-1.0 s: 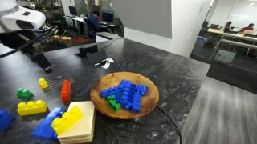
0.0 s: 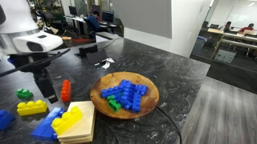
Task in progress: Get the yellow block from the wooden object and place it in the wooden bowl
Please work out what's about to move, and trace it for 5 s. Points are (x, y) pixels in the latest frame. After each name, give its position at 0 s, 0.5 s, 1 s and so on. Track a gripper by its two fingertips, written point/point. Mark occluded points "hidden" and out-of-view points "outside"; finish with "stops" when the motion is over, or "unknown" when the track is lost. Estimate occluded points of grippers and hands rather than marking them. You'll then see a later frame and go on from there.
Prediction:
yellow toy block: (67, 120) (67, 120) (67, 120) (67, 120) (67, 120) (68, 120) (81, 104) (94, 87) (115, 87) (122, 92) (121, 107)
gripper: (55, 101)/(50, 88) (52, 109)/(48, 95) (56, 112)/(51, 97) (65, 123)/(60, 107) (68, 129)/(64, 114) (68, 124)/(66, 117) (71, 117)/(70, 110) (94, 90)/(91, 84) (116, 92)/(113, 87) (122, 88)/(117, 80) (87, 89)/(83, 76)

